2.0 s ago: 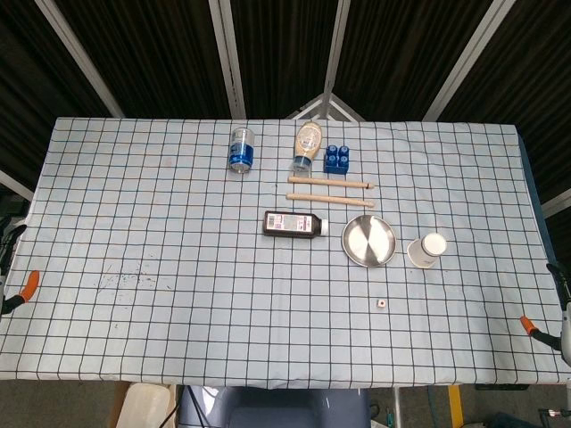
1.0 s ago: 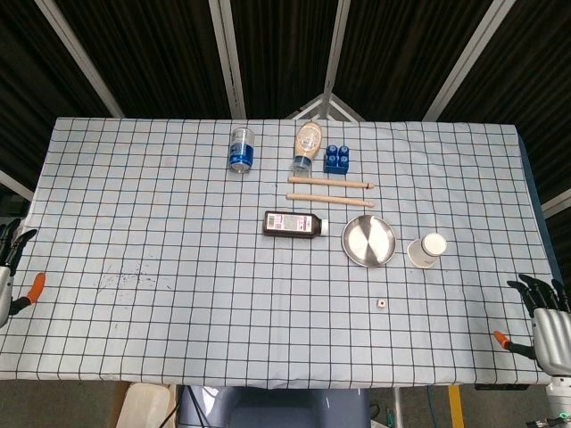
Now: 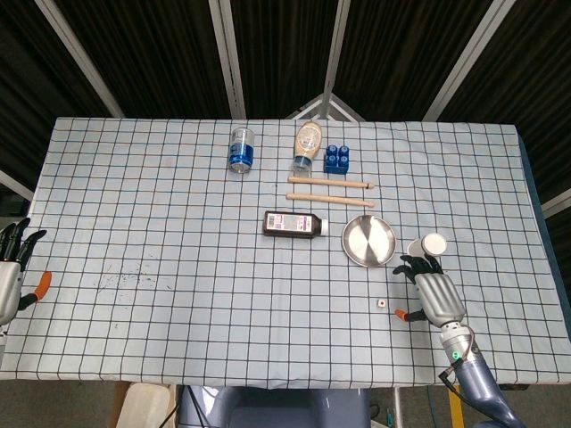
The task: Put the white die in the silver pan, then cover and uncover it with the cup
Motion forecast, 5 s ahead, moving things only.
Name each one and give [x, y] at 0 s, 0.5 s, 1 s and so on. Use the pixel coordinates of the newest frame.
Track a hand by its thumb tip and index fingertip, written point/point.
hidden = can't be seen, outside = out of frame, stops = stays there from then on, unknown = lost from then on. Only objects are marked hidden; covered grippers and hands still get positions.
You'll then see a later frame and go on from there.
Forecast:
small white die: [381, 304] [381, 304] [381, 304] [381, 304] [381, 304] [381, 304] [382, 304] [384, 304] [381, 297] [374, 271] [370, 243]
right robot hand: [396, 311]/[393, 273] [388, 313]/[386, 282] [383, 315]/[382, 290] [382, 314]/[382, 292] [381, 310]/[383, 295] [379, 310]/[380, 297] [381, 309]/[382, 299] [382, 308]/[384, 299] [379, 301]/[381, 292] [374, 276]/[374, 265] [369, 247]/[370, 238]

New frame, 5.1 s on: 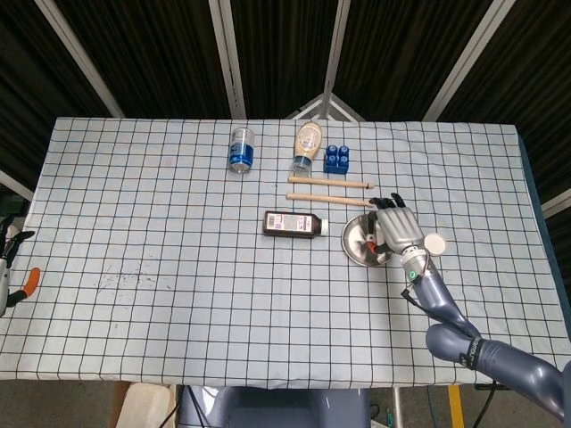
white paper cup: [426, 251] [426, 251] [426, 251] [426, 251] [426, 251] [426, 251] [426, 251] [426, 251] [426, 251] [423, 248] [406, 242]
left robot hand: [37, 269]/[34, 233] [35, 270]/[32, 234] [30, 270]/[28, 234] [33, 271]/[31, 235] [35, 271]/[33, 235] [39, 272]/[38, 236] [40, 272]/[39, 237] [41, 272]/[40, 237] [43, 271]/[42, 238] stops
right robot hand: [368, 243]/[370, 234] [361, 246]/[363, 237] [366, 244]/[368, 235] [371, 249]/[370, 237] [385, 249]/[380, 220] [420, 250]/[416, 201] [431, 264]/[427, 217] [430, 262]/[426, 224] [431, 258]/[429, 229] [429, 254]/[426, 228] [413, 249]/[410, 223]

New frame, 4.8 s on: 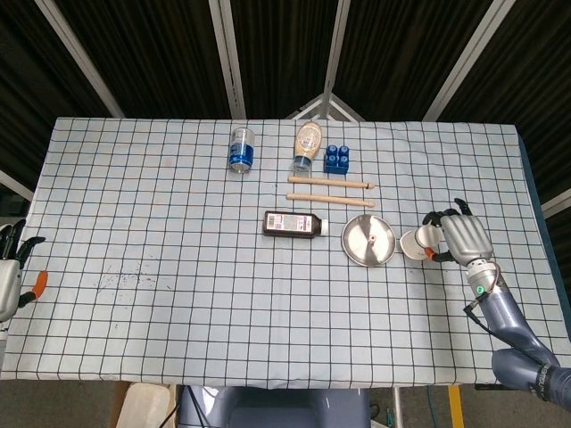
round silver pan: [368, 241] [368, 241] [368, 241] [368, 241] [369, 243] [366, 243] [364, 242] [377, 240] [373, 250] [373, 249] [380, 245]
white paper cup: [420, 242] [385, 242] [368, 236] [369, 237] [371, 242] [365, 240] [369, 232] [384, 245] [368, 247] [377, 236] [385, 249]
right robot hand: [426, 250]/[424, 223] [393, 249]/[388, 222] [374, 243]/[369, 218] [375, 244]/[370, 219] [377, 249]/[372, 224] [368, 247]/[363, 222] [373, 240]/[368, 216] [388, 253]/[383, 229] [371, 255]/[365, 231] [381, 244]/[376, 221] [390, 258]/[385, 234]

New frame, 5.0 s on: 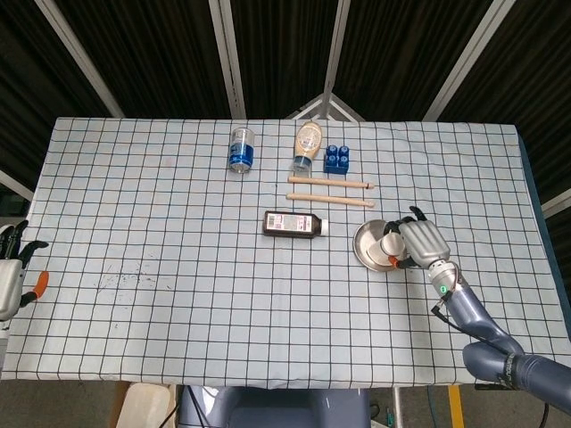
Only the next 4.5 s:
round silver pan: [380, 245] [365, 246] stops
white paper cup: [385, 249] [364, 249] [374, 237] [422, 230] [439, 236] [438, 233] [436, 230] stops
left robot hand: [46, 272]/[48, 244] [44, 272]/[46, 244] [46, 272]/[49, 244] [46, 272]/[48, 245] [46, 272]/[48, 245] [46, 273]/[50, 246] [46, 272]/[48, 246] [44, 273]/[47, 246] [38, 274]/[39, 244] [30, 274]/[29, 242]
right robot hand: [390, 258]/[385, 234] [366, 258]/[359, 234] [377, 246]/[372, 222] [426, 239]/[423, 214] [442, 244]/[440, 219] [440, 240]/[439, 216] [442, 246]/[443, 203] [454, 261]/[461, 203] [476, 292]/[488, 234] [487, 313]/[498, 262]

